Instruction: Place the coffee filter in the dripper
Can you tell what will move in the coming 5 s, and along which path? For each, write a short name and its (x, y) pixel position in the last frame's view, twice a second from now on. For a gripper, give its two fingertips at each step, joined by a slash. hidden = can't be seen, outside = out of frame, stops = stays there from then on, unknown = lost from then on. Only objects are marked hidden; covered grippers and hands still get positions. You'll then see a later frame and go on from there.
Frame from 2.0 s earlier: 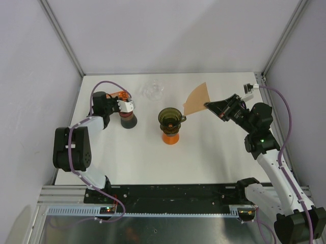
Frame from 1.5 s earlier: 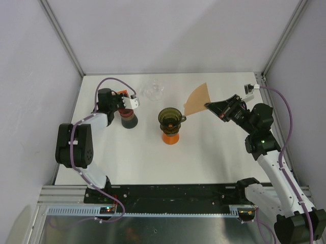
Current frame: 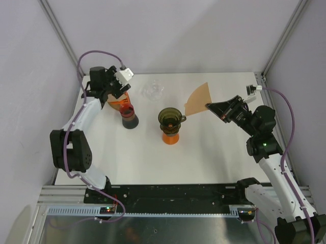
brown paper coffee filter: (199, 100) (175, 111) (160, 126) (157, 120) (148, 123) (141, 127) (136, 119) (134, 103) (138, 118) (138, 128) (141, 129)
robot's left gripper: (115, 78)/(124, 88) (117, 79)/(128, 92) (129, 106)/(134, 119) (122, 117)/(125, 131) (129, 126)/(130, 133) (132, 128)/(133, 131) (133, 129)/(133, 129) (125, 106)/(125, 106) (134, 122)/(134, 122) (135, 134)/(135, 134) (135, 125)/(136, 140)
robot's right gripper: (207, 104)/(207, 104) (188, 114)/(188, 114) (174, 127)/(174, 127) (170, 120)/(170, 120) (160, 125)/(160, 125) (150, 127)/(150, 127) (152, 123)/(154, 121) (170, 123)/(179, 109) (155, 136)/(162, 117) (145, 134)/(146, 125) (147, 131)/(147, 131)

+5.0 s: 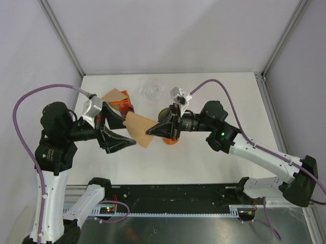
brown paper coffee filter: (140, 129) (150, 135) (155, 138) (154, 139) (154, 139) (153, 139) (153, 139) (153, 139) (153, 138) stops
robot's left gripper: (135, 126)/(136, 140) (133, 125)/(134, 134) (135, 131)/(135, 139) (137, 132)/(138, 134) (139, 132)/(139, 132) (139, 136)/(139, 137) (138, 139)/(138, 139) (138, 138)/(138, 138) (139, 134)/(139, 134) stops
robot's right gripper: (146, 131)/(146, 131) (164, 140)/(164, 140) (160, 141)/(160, 141) (160, 141)/(160, 141) (159, 142)/(159, 142) (159, 142)/(159, 142) (159, 140)/(159, 140) (159, 140)/(159, 140) (159, 140)/(159, 140) (160, 141)/(160, 141) (162, 141)/(162, 141)

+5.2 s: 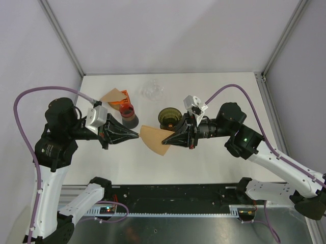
robot's left gripper: (139, 135)/(139, 135) (139, 136)/(139, 136) (140, 135)/(140, 135) (140, 133)/(140, 135) (140, 134)/(140, 134) (140, 134)/(140, 134) (141, 136)/(141, 136) (141, 138)/(141, 138) (142, 140)/(142, 140) (142, 143)/(142, 143) (145, 139)/(145, 139)

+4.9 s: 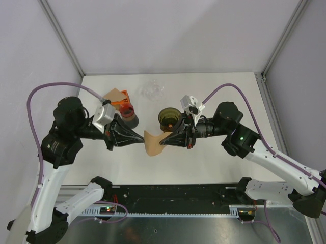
robot's right gripper: (160, 142)/(160, 142) (160, 141)/(160, 141) (159, 141)/(159, 141) (160, 141)/(160, 141) (160, 141)/(160, 141) (161, 141)/(161, 141) (162, 141)/(162, 141) (163, 140)/(163, 140) (164, 142)/(164, 142) (166, 142)/(166, 142) (167, 142)/(167, 142)

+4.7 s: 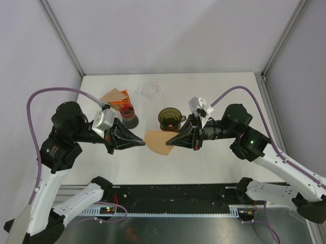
robot's left gripper: (146, 143)/(146, 143) (145, 141)/(145, 141) (146, 138)/(146, 139) (144, 131)/(144, 136) (146, 134)/(146, 134) (147, 135)/(147, 135) (146, 134)/(146, 134) (147, 135)/(147, 135) (147, 137)/(147, 137) (147, 133)/(147, 133) (147, 132)/(147, 132)

